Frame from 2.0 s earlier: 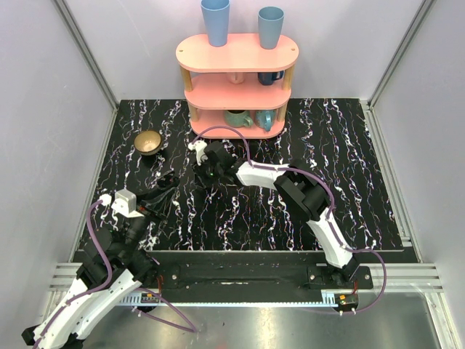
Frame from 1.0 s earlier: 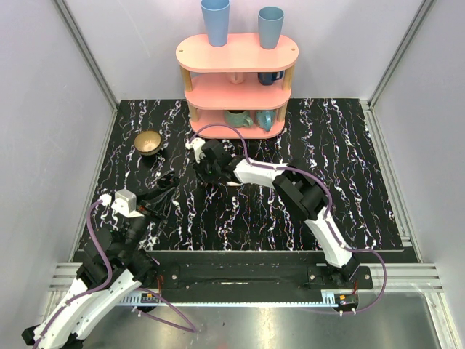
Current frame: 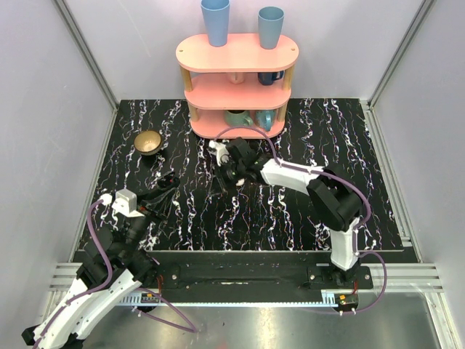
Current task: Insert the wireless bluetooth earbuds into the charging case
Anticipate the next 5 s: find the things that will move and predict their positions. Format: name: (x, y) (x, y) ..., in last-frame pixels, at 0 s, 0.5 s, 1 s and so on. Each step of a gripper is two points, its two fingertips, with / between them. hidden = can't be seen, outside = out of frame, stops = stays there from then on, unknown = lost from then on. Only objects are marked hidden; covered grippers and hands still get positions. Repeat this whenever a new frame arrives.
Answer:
right gripper: (221, 189)/(227, 191) (231, 202)/(237, 202) (240, 213)/(246, 212) (240, 212)/(246, 212) (238, 210)/(244, 210) (238, 209)/(244, 209) (232, 202)/(239, 203) (228, 207)/(236, 205) (228, 208)/(236, 206) (231, 209)/(239, 208) (235, 211)/(242, 210)

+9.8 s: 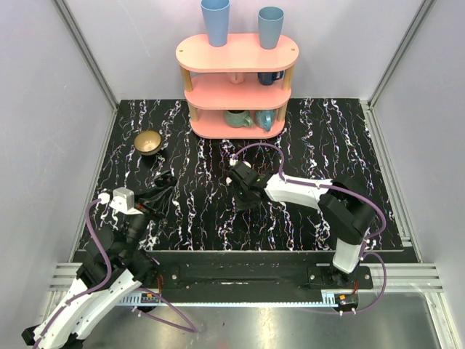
right gripper: (237, 211)/(243, 209) (236, 210)/(242, 209) (236, 210)/(242, 209) (237, 210)/(242, 209) (235, 209)/(241, 209) (232, 209)/(237, 209) (227, 211)/(233, 209) (227, 212)/(234, 210) (229, 212)/(235, 210) (231, 213)/(237, 211) (234, 213)/(239, 211)

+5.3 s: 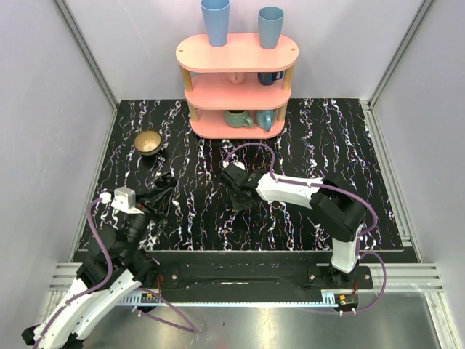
black charging case: (166, 180) (166, 180) (166, 180) (174, 184) (193, 193) (207, 203) (214, 212) (214, 212) (213, 210) (211, 208) (209, 205)
black earbud: (238, 212) (238, 212) hidden (237, 191) (235, 192) (231, 199) (226, 208) (221, 210) (217, 212) hidden hidden
left gripper: (164, 183)/(174, 188) (164, 183)/(174, 188) (165, 183)/(174, 188) (172, 187)/(181, 192) (191, 195)/(198, 203) (204, 205)/(210, 214) (211, 212)/(215, 223) (211, 212)/(217, 223) (210, 211)/(216, 222) (208, 208)/(214, 219) (206, 205)/(212, 215)
right gripper: (235, 212)/(239, 211) (235, 211)/(239, 210) (238, 209)/(242, 208) (237, 197)/(240, 199) (234, 191)/(236, 194) (230, 197)/(232, 200) (225, 207)/(227, 210) (220, 208)/(222, 211) (216, 211)/(218, 214) (213, 210)/(215, 213) (211, 209)/(213, 213)

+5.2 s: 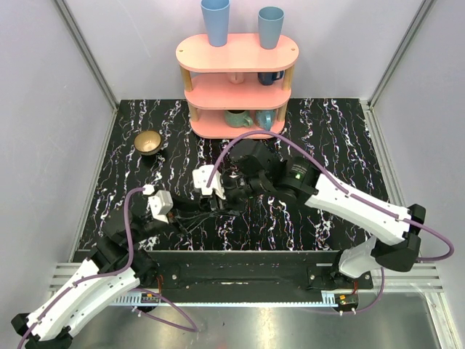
black charging case: (208, 204) (205, 200) (203, 197) (201, 196) (200, 196) (198, 195) (199, 193) (200, 194) (200, 195) (202, 195) (205, 195)
left gripper: (205, 204)/(211, 214) (203, 201)/(209, 211) (200, 198)/(207, 207) (199, 198)/(206, 207) (198, 198)/(205, 207) (197, 196)/(204, 204) (197, 195)/(204, 202) (198, 195)/(205, 203) (199, 196)/(205, 203) (200, 196)/(206, 203) (203, 195)/(209, 202)
right gripper: (210, 209)/(212, 212) (206, 203)/(207, 207) (200, 197)/(202, 201) (198, 196)/(200, 200) (198, 196)/(199, 200) (203, 187)/(201, 198) (217, 166)/(216, 187) (219, 158)/(235, 179) (219, 155)/(234, 173) (212, 159)/(227, 173) (205, 170)/(221, 181)

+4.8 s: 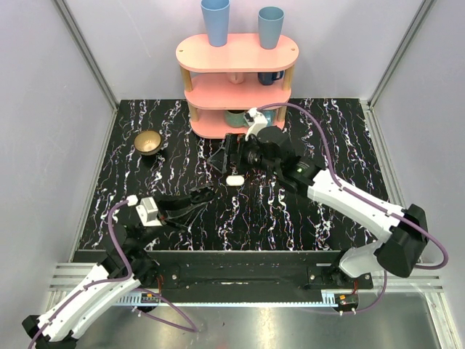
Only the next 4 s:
black charging case: (203, 195) (207, 195) (208, 193) (216, 195) (236, 196) (242, 196) (239, 200) (236, 203) (235, 203)
left gripper: (201, 196)/(207, 203) (205, 194)/(211, 201) (207, 192)/(212, 199) (216, 192)/(220, 199) (238, 191)/(238, 200) (244, 193)/(242, 201) (241, 196)/(239, 205) (234, 196)/(230, 208) (212, 185)/(208, 201)
right gripper: (208, 161)/(223, 173) (201, 181)/(219, 191) (219, 185)/(234, 199) (245, 184)/(256, 200) (261, 184)/(272, 202) (262, 187)/(271, 206) (262, 189)/(270, 206) (260, 189)/(268, 206) (277, 177)/(282, 191)

